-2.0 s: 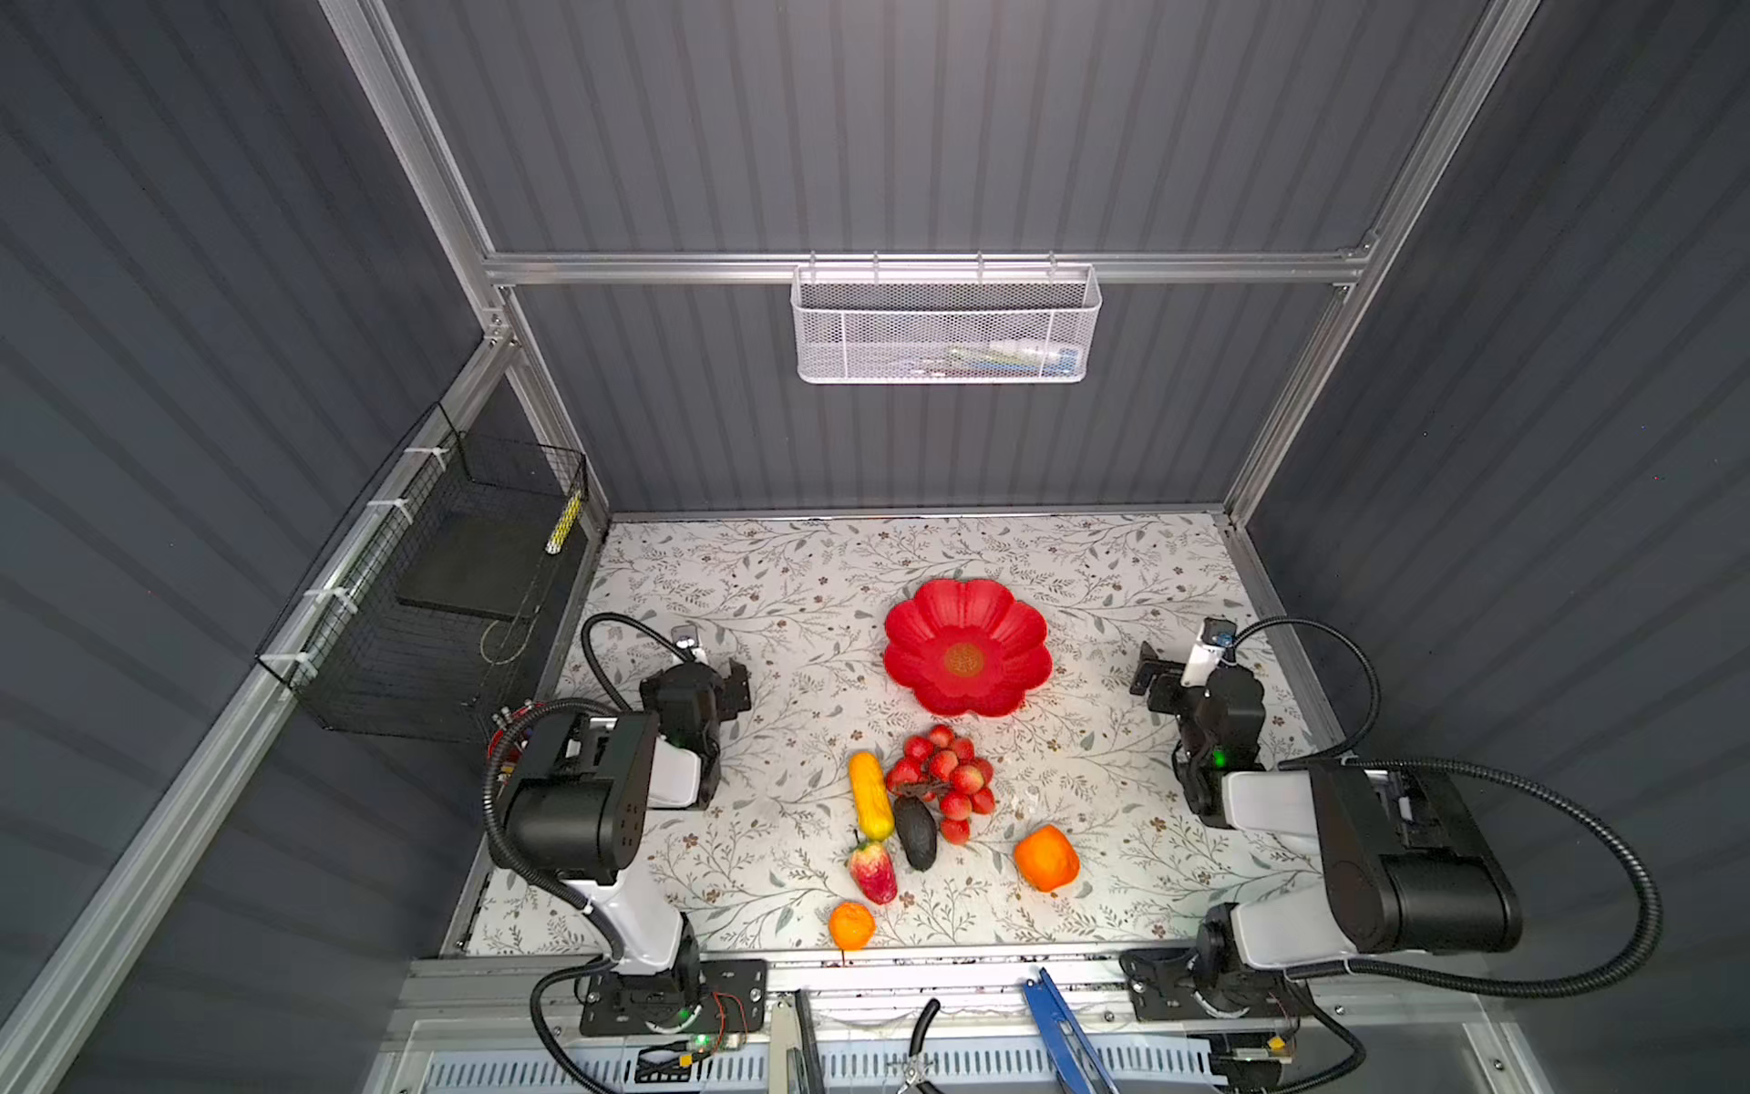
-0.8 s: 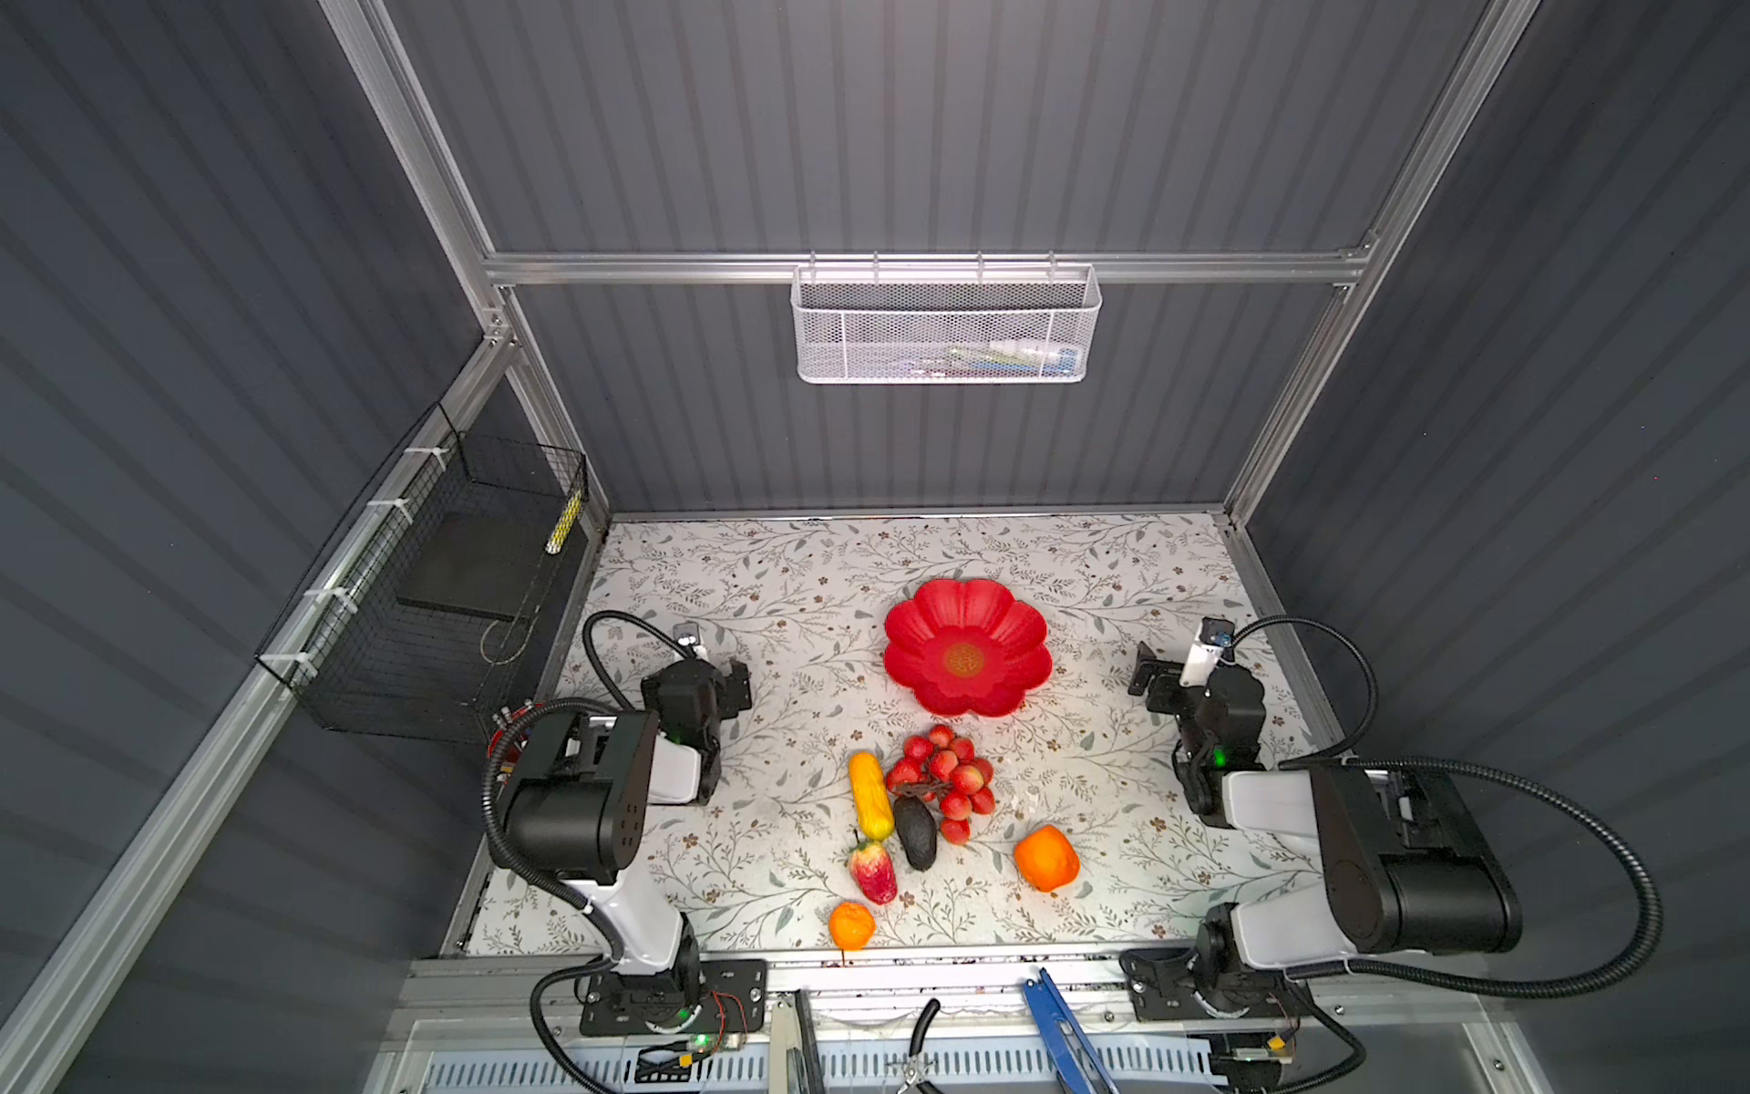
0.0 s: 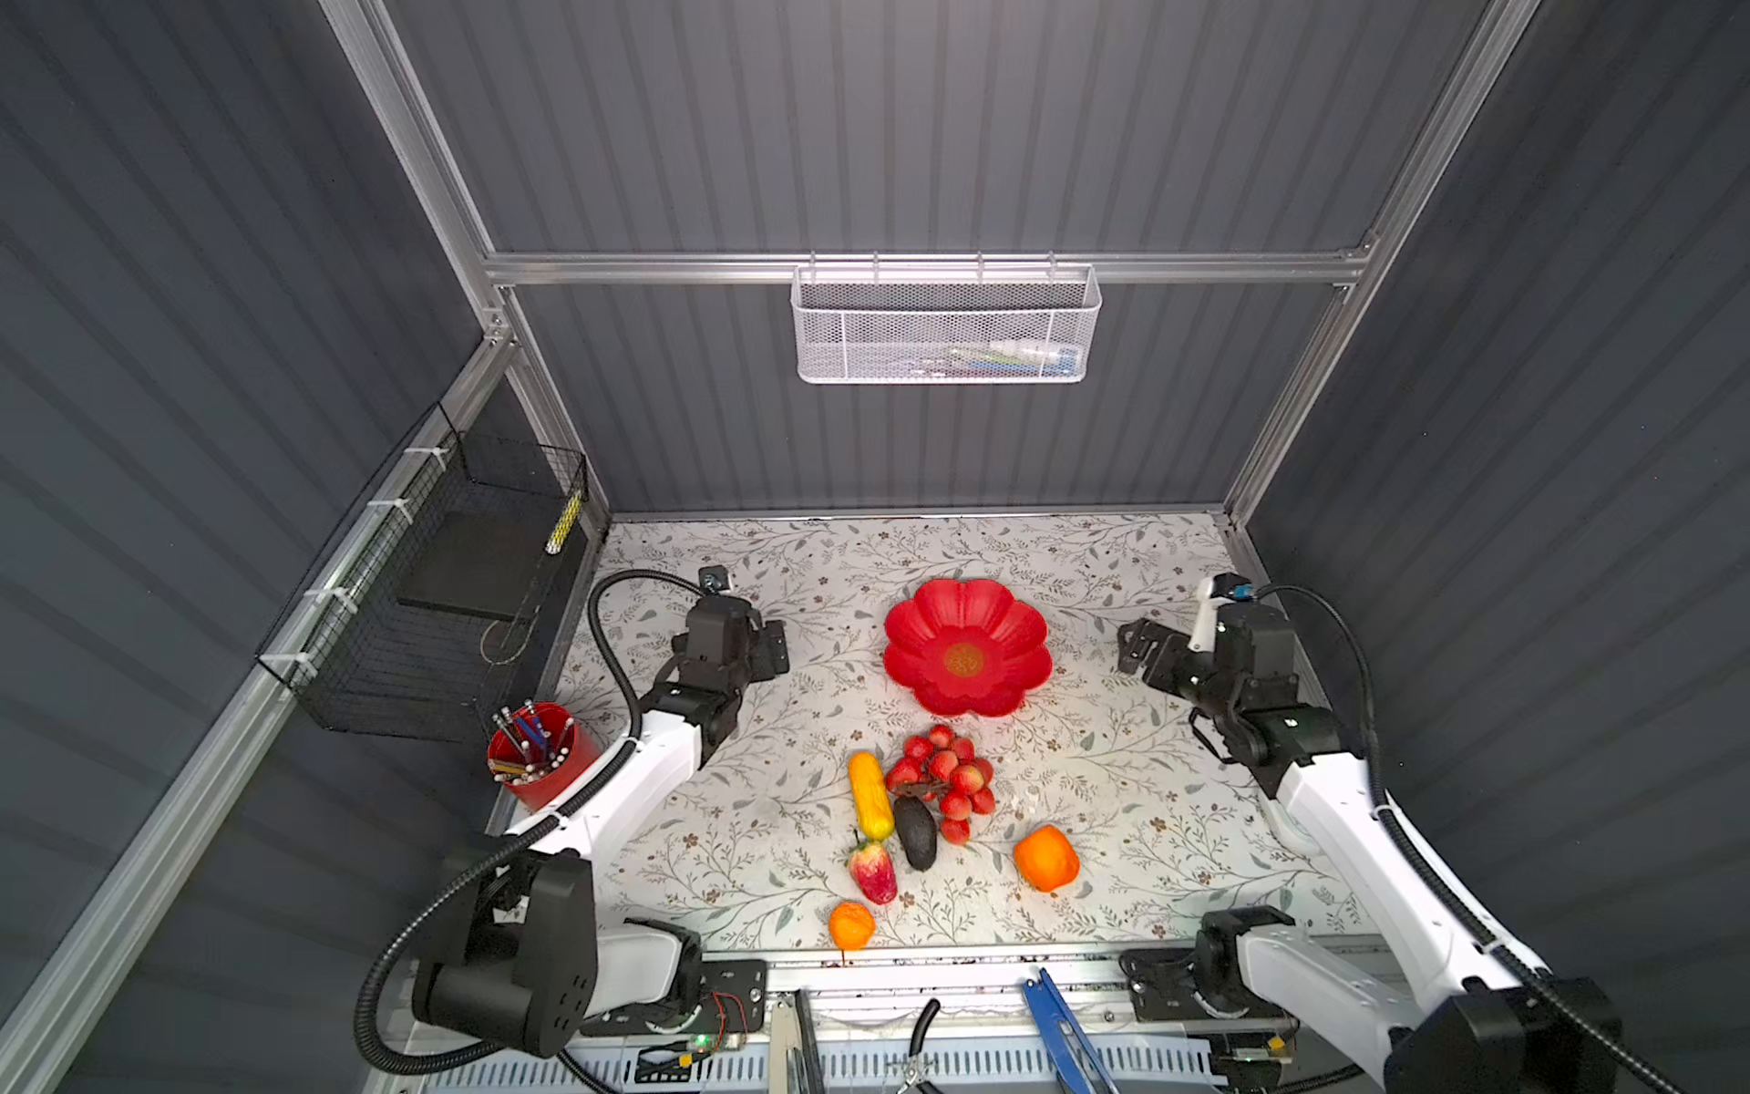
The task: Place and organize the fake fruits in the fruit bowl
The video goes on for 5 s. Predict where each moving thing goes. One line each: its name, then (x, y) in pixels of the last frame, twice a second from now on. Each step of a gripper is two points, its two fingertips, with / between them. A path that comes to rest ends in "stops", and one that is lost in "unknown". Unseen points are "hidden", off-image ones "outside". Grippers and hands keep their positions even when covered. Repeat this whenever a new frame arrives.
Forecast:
large orange: (1045, 859) (1045, 859) (1045, 859) (1050, 762) (1013, 668) (982, 644) stops
long yellow fruit: (870, 796) (870, 796) (870, 796) (870, 796) (868, 798) (865, 799) (856, 797) (859, 750) (910, 670) (929, 657) (939, 659)
robot's left gripper: (709, 638)/(773, 629) (758, 677)/(818, 669) (794, 717)/(855, 711) (803, 765)/(864, 759) (817, 785)/(877, 781) (824, 784)/(880, 780) (835, 782)/(865, 779) (836, 707)/(868, 706) (912, 627)/(941, 636) (918, 630)/(954, 641) (876, 564)/(940, 569)
robot's right gripper: (1120, 632)/(1183, 655) (1031, 820)/(1097, 821) (1015, 847)/(1066, 844) (1025, 754)/(1068, 757) (978, 643)/(1018, 642) (953, 637)/(988, 634) (953, 599)/(1013, 598) (1008, 597)/(1073, 602) (1049, 605)/(1116, 614) (1054, 607)/(1121, 616) (1029, 631)/(1088, 626)

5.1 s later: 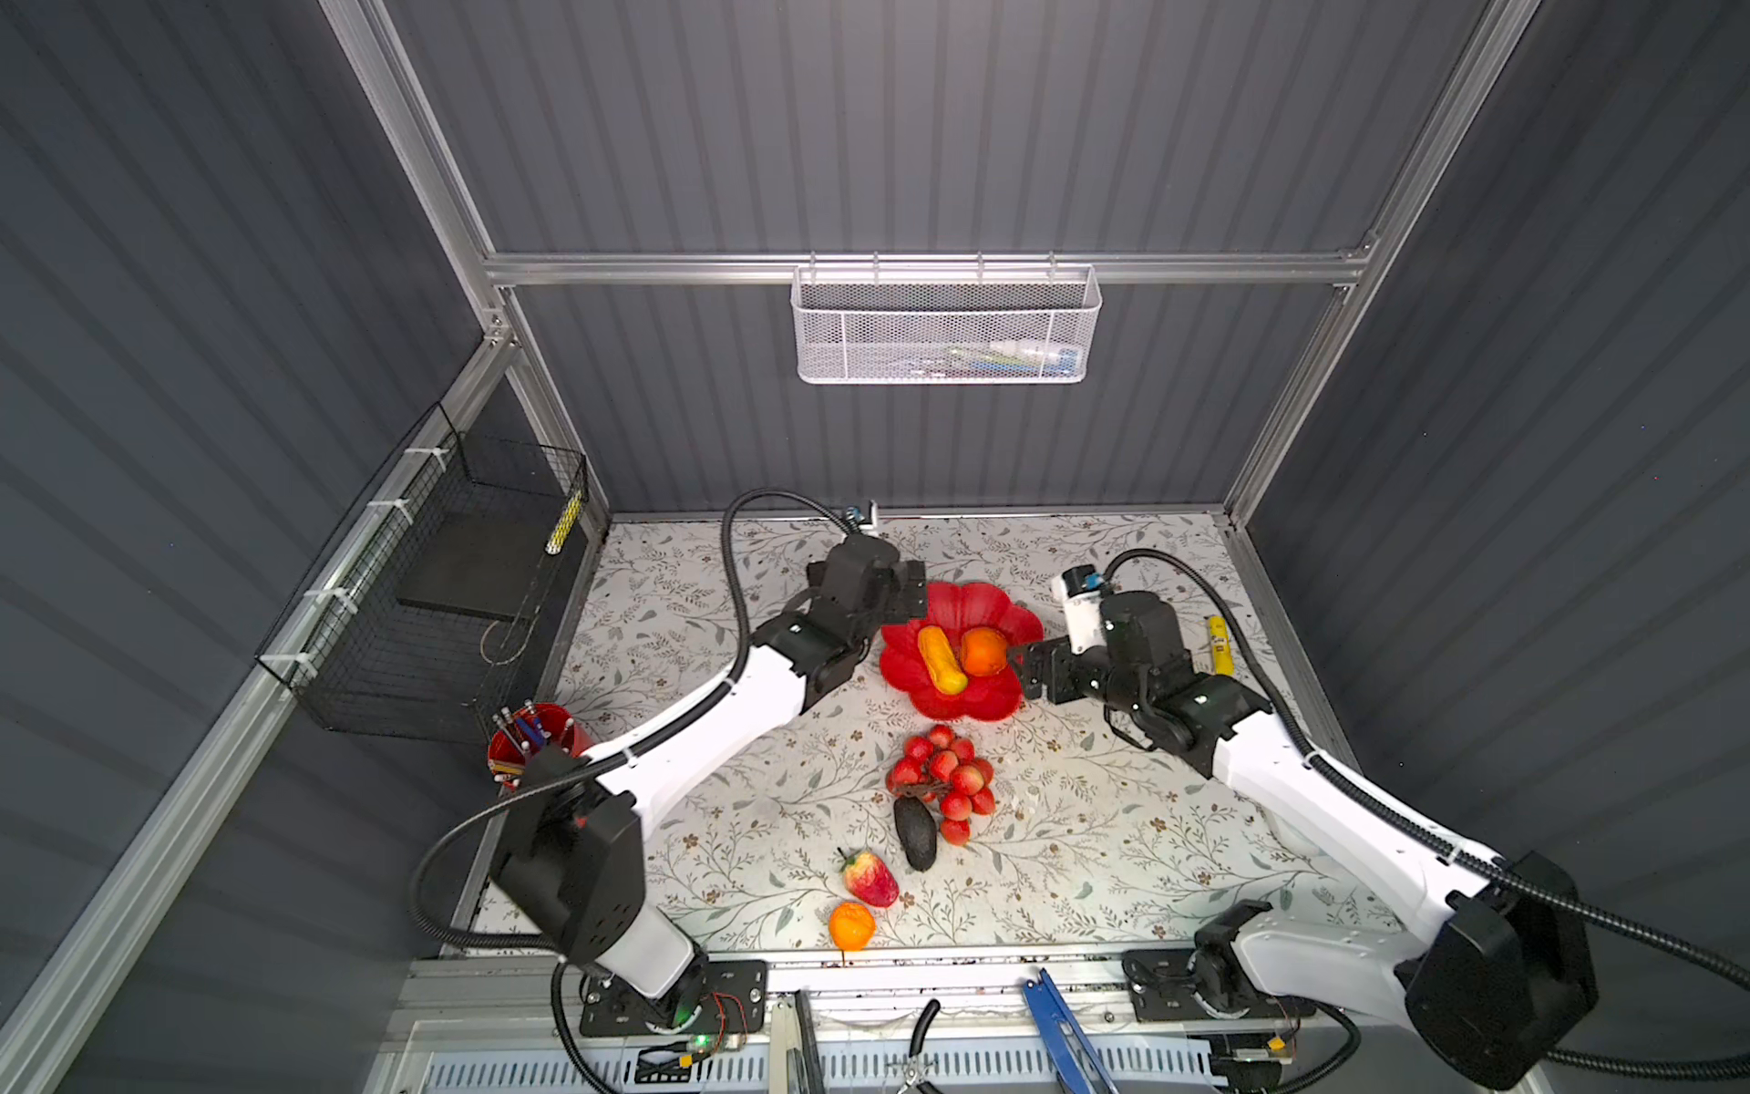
bunch of red berries: (943, 779) (943, 779) (943, 781) (947, 779) (969, 736) (997, 674) stops
robot's left gripper: (843, 565)/(912, 565) (722, 697)/(792, 672) (712, 712)/(781, 682) (713, 713)/(781, 682) (718, 714)/(786, 683) (727, 719)/(794, 690) (751, 733)/(818, 711) (772, 780)/(834, 761) (783, 854)/(846, 840) (807, 917)/(876, 928) (820, 922)/(874, 930)
robot's right gripper: (1006, 655)/(1061, 642) (926, 791)/(956, 750) (896, 807)/(914, 775) (906, 766)/(911, 758) (953, 721)/(959, 715) (972, 611)/(978, 606) (961, 604)/(966, 600) (941, 600)/(990, 577) (982, 557)/(1051, 544) (1002, 568)/(1071, 559) (1009, 572)/(1079, 565)

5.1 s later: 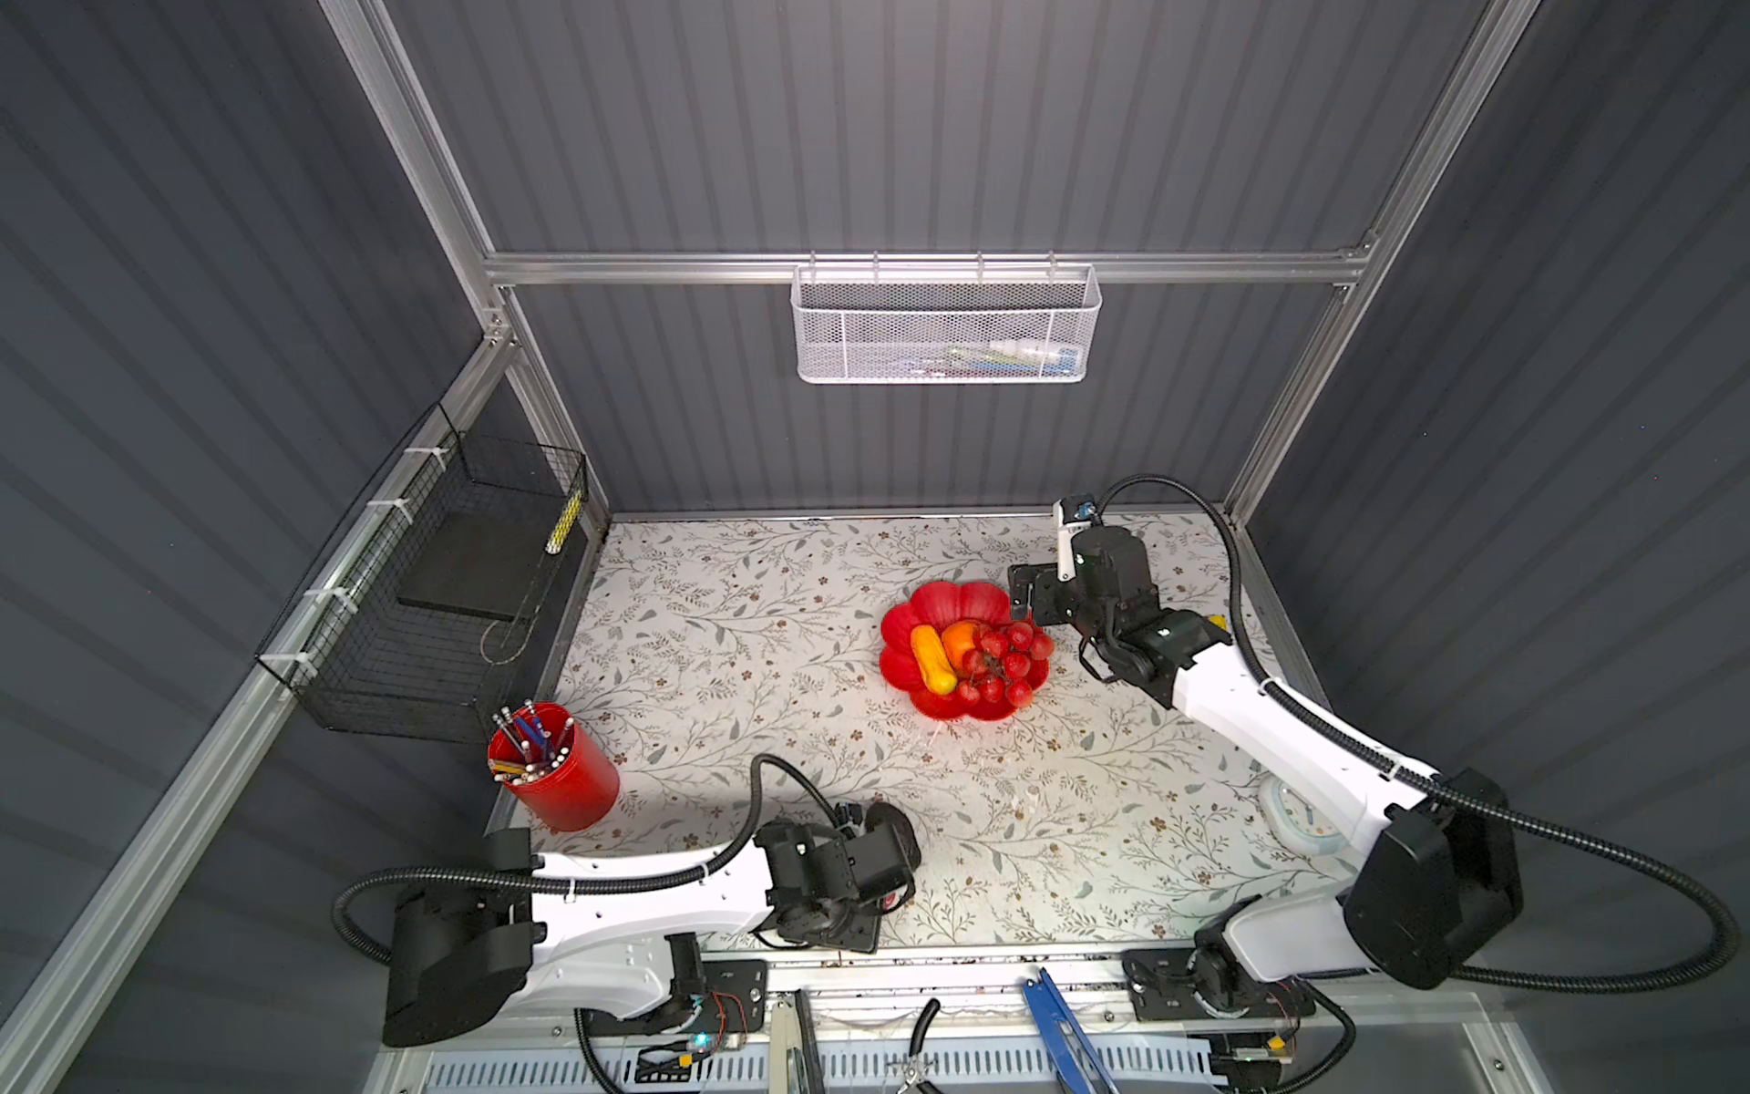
dark avocado: (891, 834) (891, 834) (891, 834) (891, 834) (891, 834) (891, 834) (891, 834) (891, 834) (904, 783) (925, 699) (925, 670)
robot's left gripper: (824, 923)/(871, 930) (842, 839)/(879, 846) (893, 640)/(925, 647) (927, 601)/(954, 608) (927, 588)/(969, 597) (895, 550)/(954, 557) (761, 663)/(832, 650) (703, 699)/(774, 671) (689, 713)/(759, 683) (706, 716)/(776, 688) (737, 724)/(804, 703)
robot's right gripper: (1010, 572)/(1080, 565) (1010, 575)/(1080, 569) (1036, 592)/(1106, 590) (1052, 615)/(1123, 615) (1062, 611)/(1134, 611) (1049, 621)/(1113, 617) (908, 777)/(952, 751) (872, 841)/(908, 808) (880, 845)/(902, 823) (930, 691)/(956, 679) (903, 661)/(927, 650)

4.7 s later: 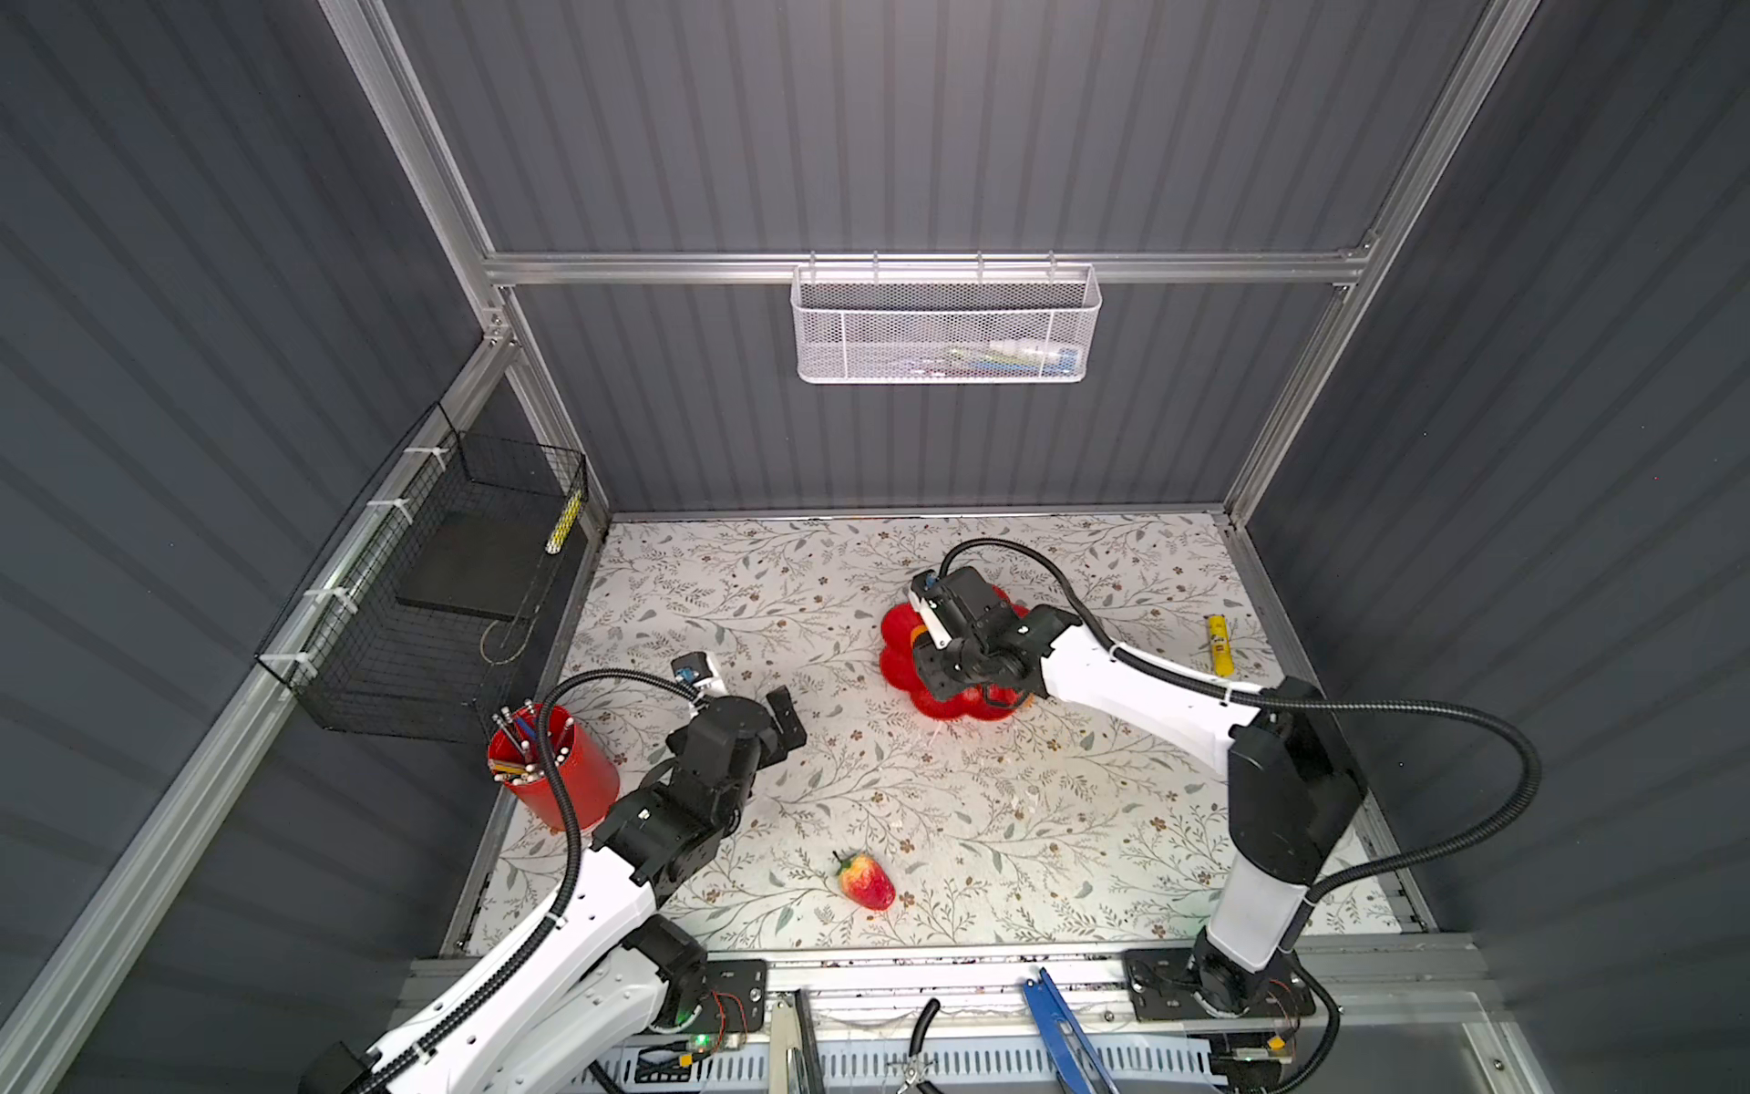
red and yellow fruit: (864, 881) (864, 881) (864, 881) (864, 881) hidden hidden (911, 747) hidden hidden (943, 651) (943, 651)
robot's left gripper: (717, 718)/(786, 692) (746, 732)/(813, 713) (774, 756)/(835, 742) (813, 807)/(871, 801) (838, 865)/(900, 871) (853, 875)/(886, 880) (894, 734)/(926, 740) (918, 639)/(947, 648) (916, 639)/(967, 655) (855, 574)/(925, 590) (666, 699)/(742, 695)
robot's right gripper: (919, 671)/(944, 659) (900, 669)/(924, 658) (888, 656)/(936, 634) (928, 580)/(993, 562) (968, 590)/(1034, 583) (980, 595)/(1045, 590) (995, 596)/(1061, 593) (1036, 613)/(1104, 613) (1046, 610)/(1115, 612) (1053, 608)/(1123, 608) (1148, 651)/(1223, 667)

